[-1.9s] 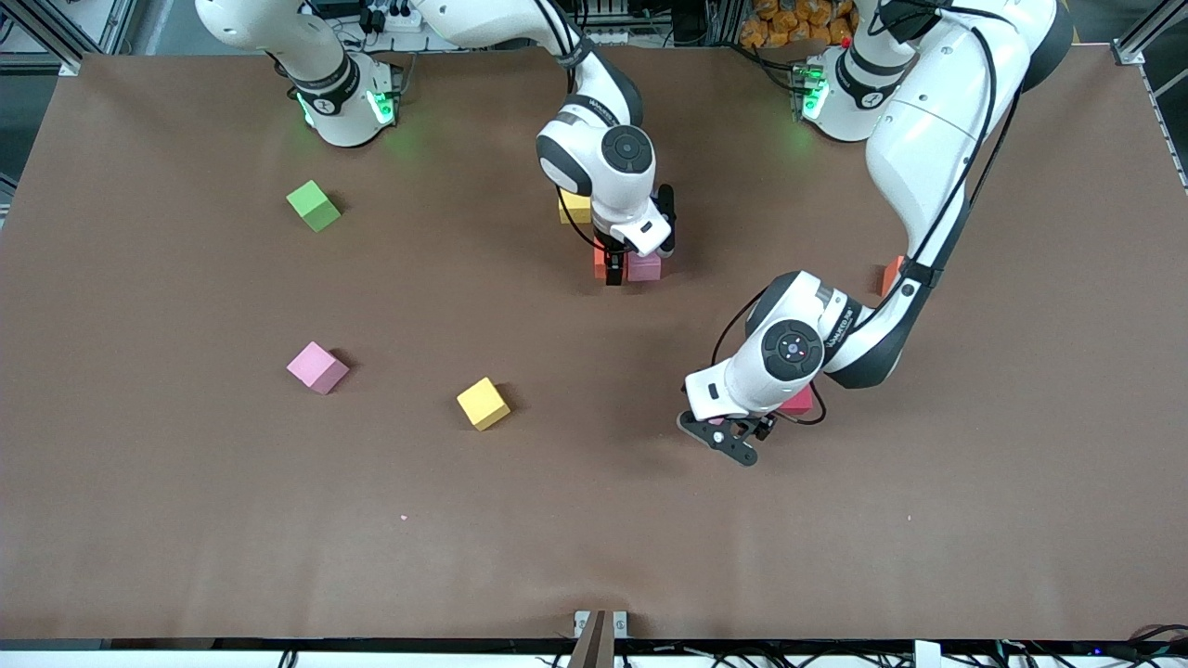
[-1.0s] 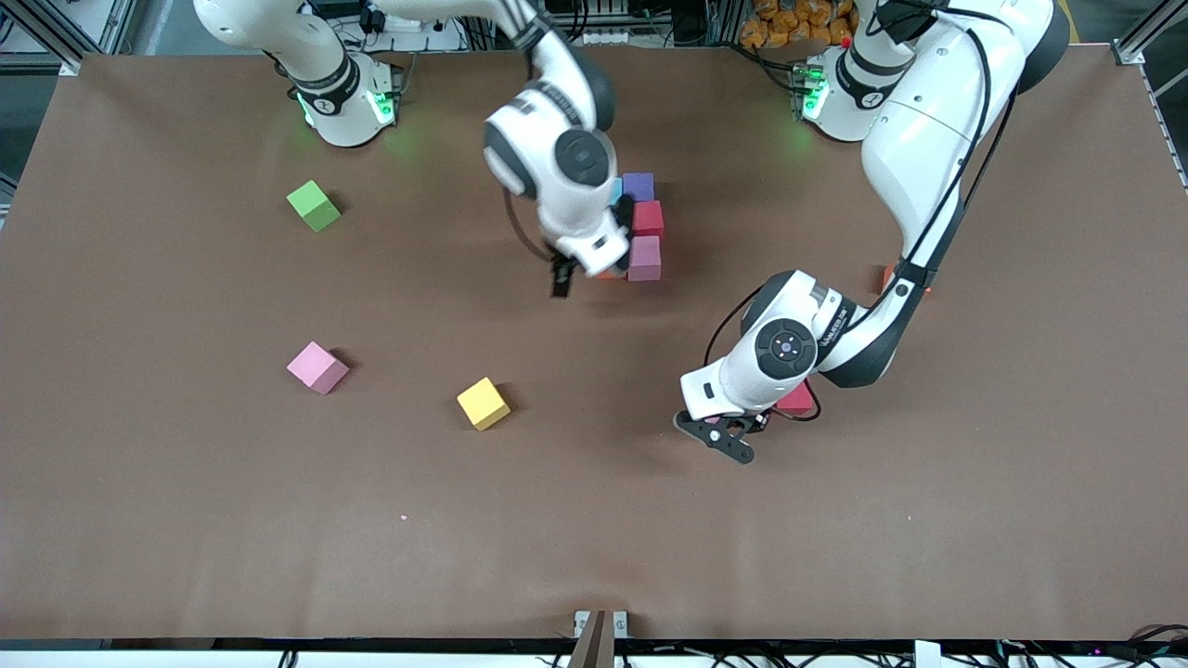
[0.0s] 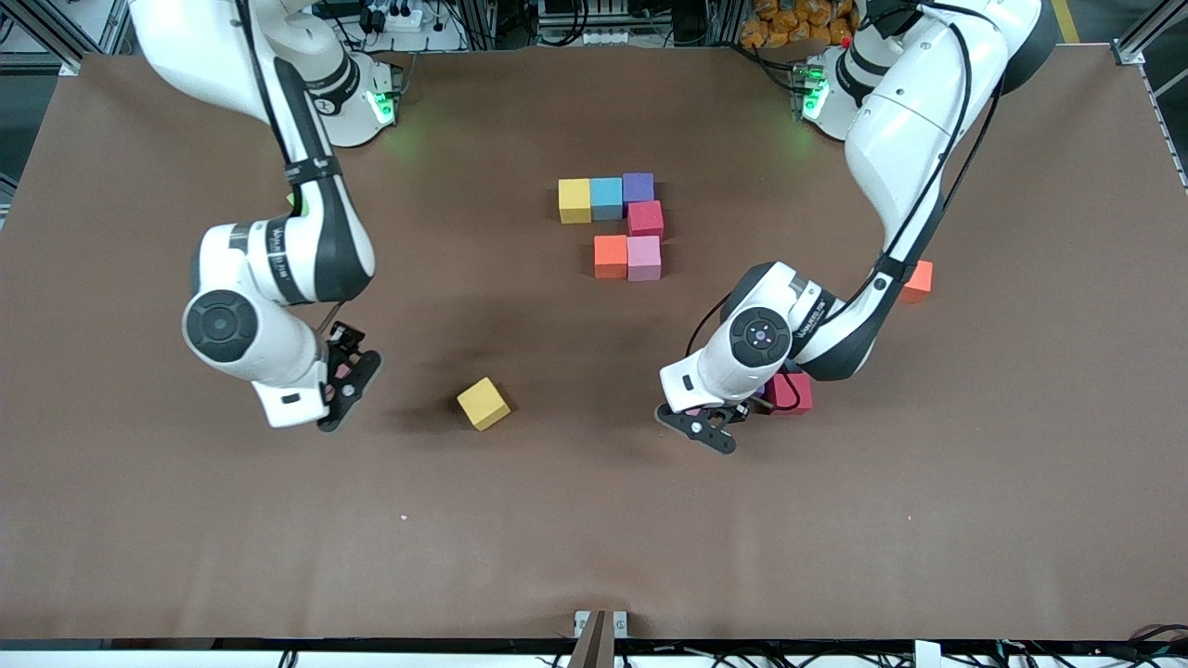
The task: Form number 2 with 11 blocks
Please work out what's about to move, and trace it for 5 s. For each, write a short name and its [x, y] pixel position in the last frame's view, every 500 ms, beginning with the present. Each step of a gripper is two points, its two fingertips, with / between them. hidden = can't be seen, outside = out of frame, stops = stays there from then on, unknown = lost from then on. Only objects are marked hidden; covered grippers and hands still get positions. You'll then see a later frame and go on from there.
robot's right gripper: [323, 401]/[356, 354] [287, 414]/[324, 369] [259, 415]/[299, 373] [246, 413]/[287, 373] [249, 410]/[290, 371] [248, 403]/[289, 365] [252, 382]/[292, 344] [237, 386]/[279, 349] [230, 387]/[272, 350] stops

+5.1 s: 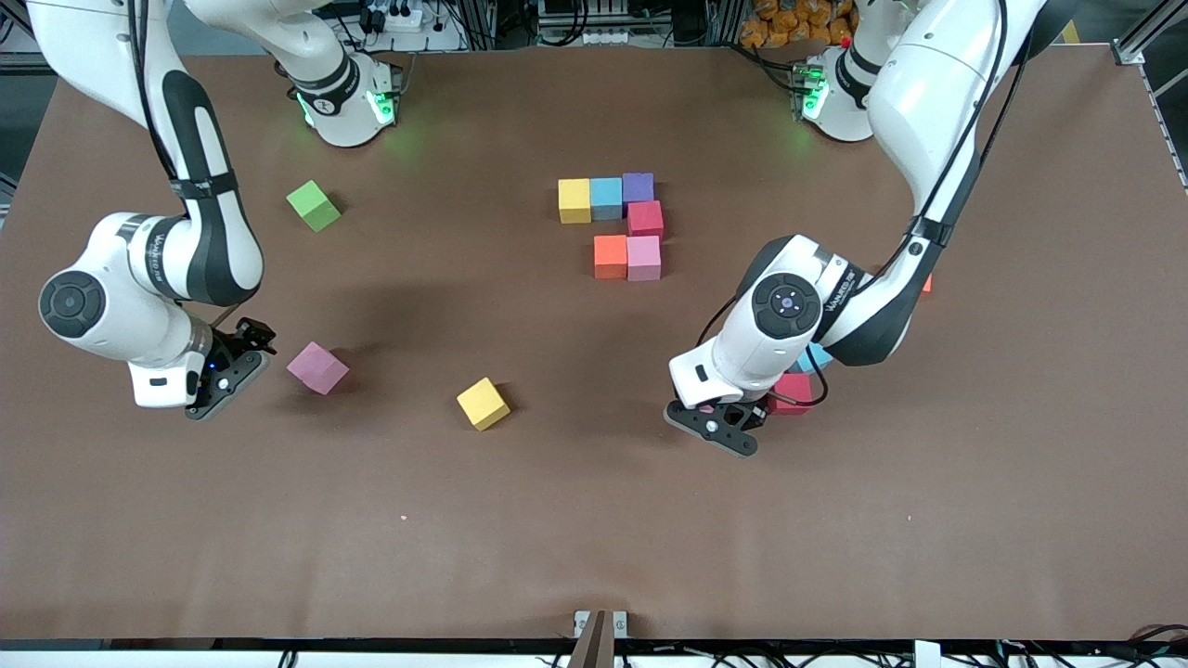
pink block: hidden hidden hidden hidden hidden hidden [648, 388] [630, 369] [605, 340] [578, 309] [567, 284]
robot's left gripper: [691, 411]/[718, 424] [691, 411]/[718, 424] [690, 411]/[717, 424] [686, 408]/[713, 422] [677, 407]/[704, 421] [665, 400]/[691, 414] [641, 383]/[667, 398] [619, 357]/[645, 373] [590, 323]/[613, 341] [559, 291]/[580, 310] [538, 260]/[556, 280]
robot's right gripper: [228, 389]/[269, 351] [228, 392]/[269, 353] [229, 394]/[269, 355] [230, 394]/[270, 355] [233, 396]/[273, 357] [277, 404]/[313, 365] [294, 396]/[329, 359] [292, 391]/[327, 354] [277, 385]/[312, 348] [288, 377]/[322, 342] [289, 377]/[324, 342]

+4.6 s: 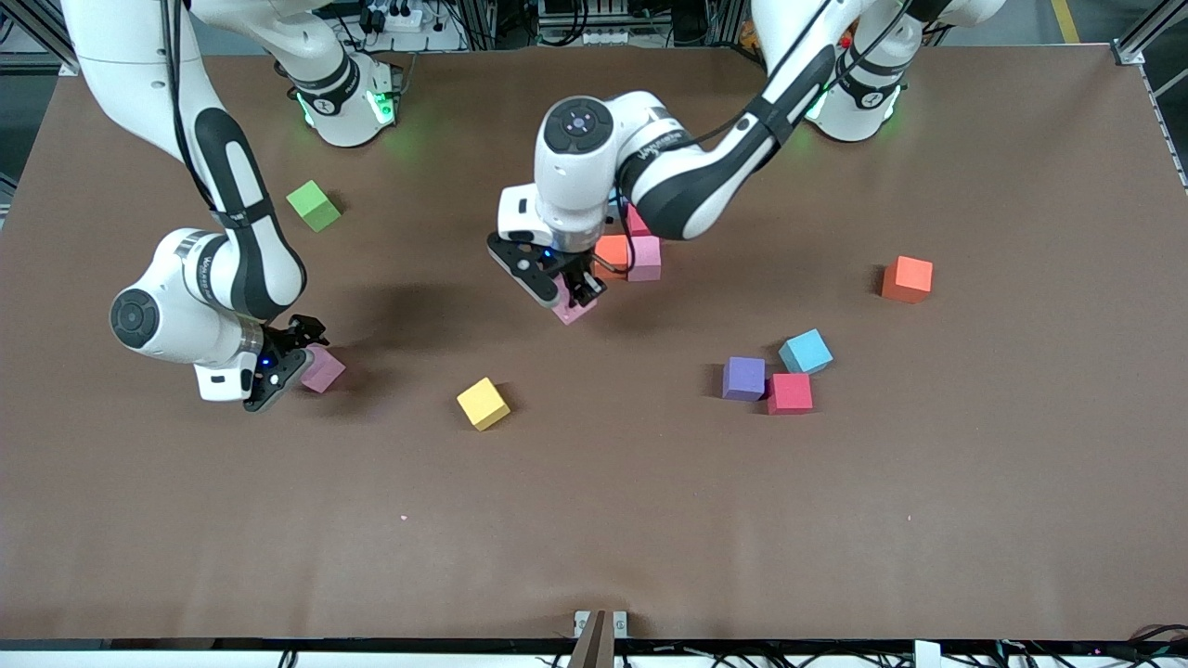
pink block: [572, 301] [565, 278] [559, 256] [564, 255] [570, 255] stops
robot's left gripper: [553, 283]/[573, 303] [535, 251]/[553, 271] [544, 239]/[556, 261] [560, 242]/[564, 266] stops
robot's right gripper: [289, 377]/[323, 342] [290, 377]/[324, 343] [293, 378]/[327, 344] [293, 379]/[327, 346] [295, 379]/[326, 348] [300, 380]/[322, 357] [295, 386]/[317, 362] stops

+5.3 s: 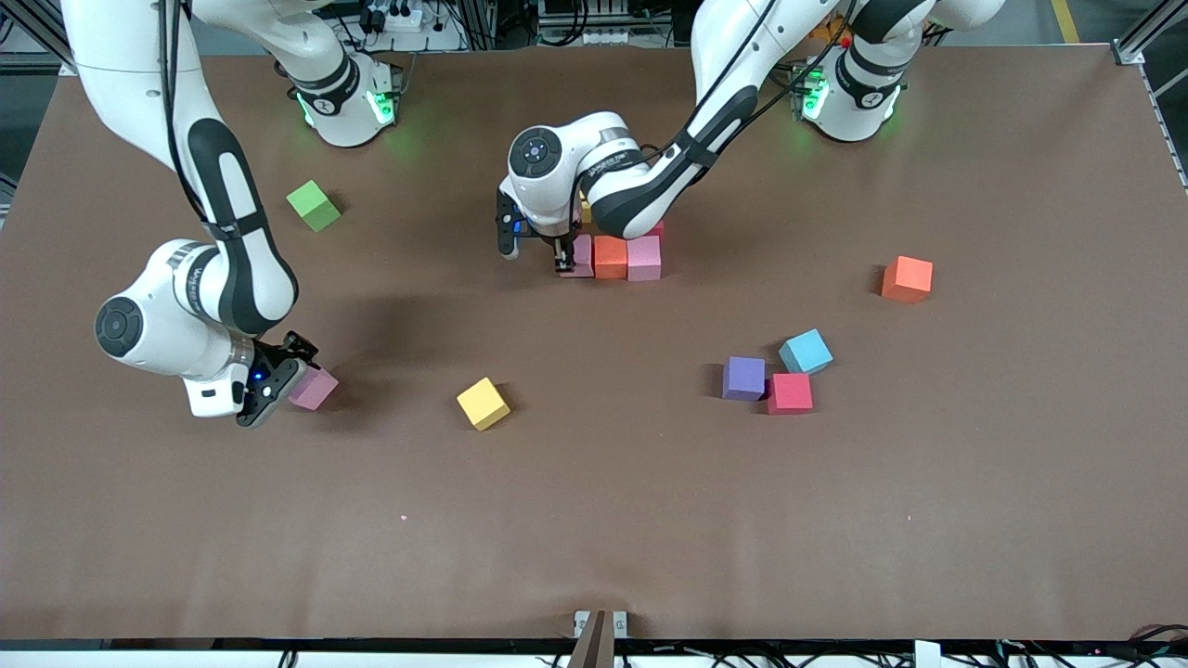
pink block: [312, 384] [314, 382] [312, 385] [307, 383] [330, 377] [356, 369] [415, 345] [495, 316] [561, 302] hidden hidden
robot's left gripper: [566, 241]/[568, 264] [568, 242]/[570, 265] [569, 243]/[571, 266] [570, 241]/[572, 268] [564, 232]/[569, 276] [577, 209]/[588, 255] [665, 264]/[698, 312] [772, 333]/[825, 371] [765, 332]/[828, 339] [750, 329]/[808, 326] [747, 342]/[802, 338]
robot's right gripper: [294, 392]/[315, 367] [298, 387]/[320, 362] [299, 388]/[324, 368] [290, 387]/[320, 374] [313, 374]/[344, 365] [346, 366]/[377, 357] [388, 340]/[422, 336] [476, 302]/[511, 300] [547, 295]/[579, 293] [559, 296]/[590, 295] [563, 292]/[594, 290]

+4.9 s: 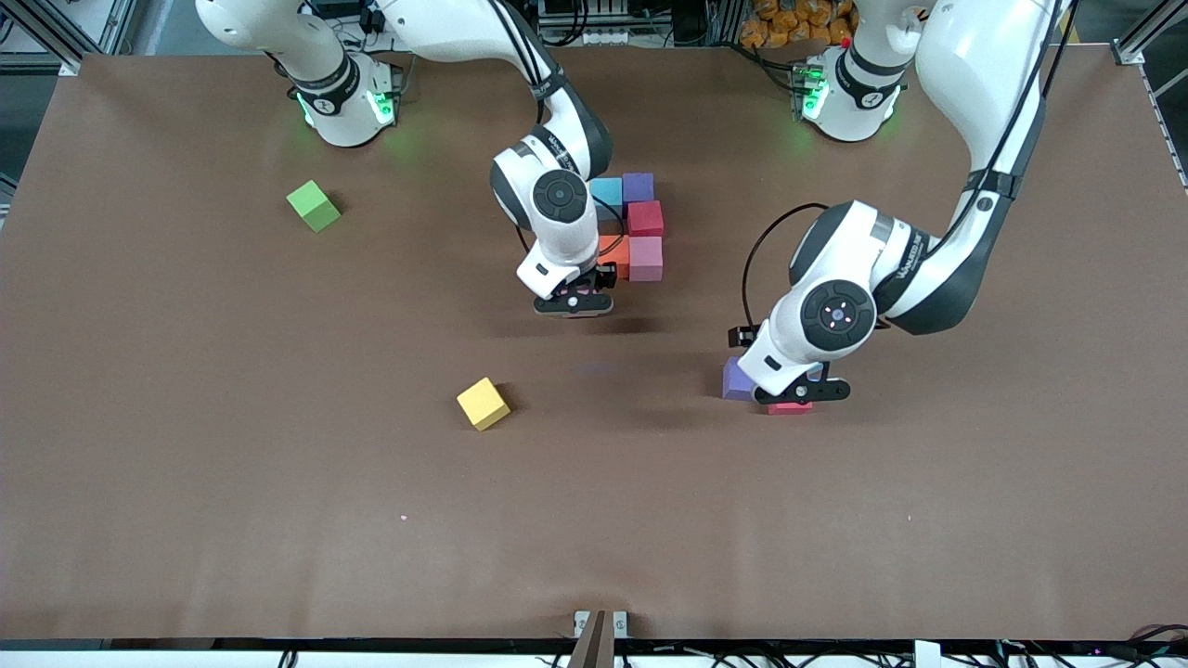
robot's left gripper: [747, 340]/[802, 336] [746, 349]/[801, 343] [734, 350]/[786, 339] [729, 352]/[780, 341] [721, 363]/[771, 353] [721, 368]/[770, 358] [719, 374]/[768, 365] [723, 379]/[771, 369] stops
robot's right gripper: [563, 292]/[594, 291] [565, 287]/[595, 285] [569, 283]/[599, 281] [568, 283]/[598, 281] [560, 279]/[590, 277] [553, 278]/[598, 275] [550, 285]/[598, 283] [497, 320]/[549, 317] [421, 386]/[475, 372] [438, 411]/[488, 389] [460, 410]/[507, 389]

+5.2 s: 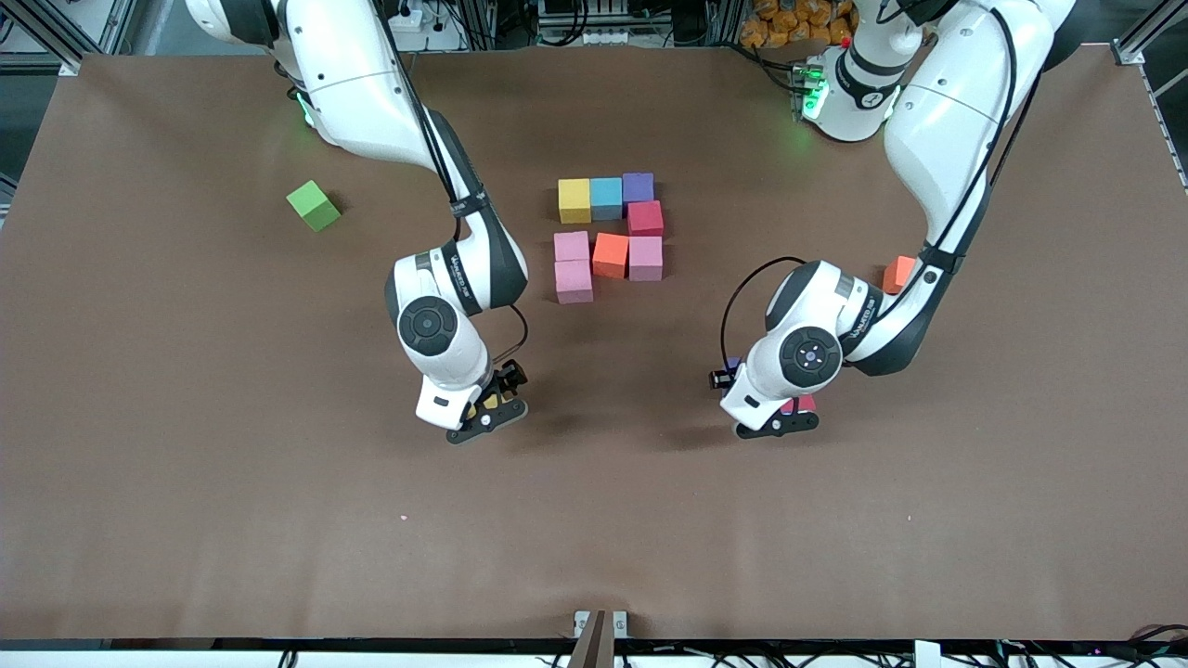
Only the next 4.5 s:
yellow block: [483, 403] [482, 403] [477, 403] [458, 406] [400, 420] [366, 427] [359, 423] [351, 420] [344, 419] [340, 417]
purple block: [746, 379] [740, 374] [680, 350] [635, 332] hidden hidden hidden hidden hidden hidden
robot's left gripper: [723, 383]/[763, 377] [722, 381]/[750, 377] [666, 356]/[696, 355] [608, 329]/[640, 329] [581, 327]/[610, 327] [570, 334]/[599, 333] [558, 332]/[586, 329] stops
robot's right gripper: [465, 412]/[511, 391] [465, 414]/[510, 393] [471, 415]/[500, 399] [444, 417]/[474, 402] [385, 424]/[416, 408] [340, 433]/[374, 420] [338, 427]/[371, 412] [331, 427]/[362, 407] stops

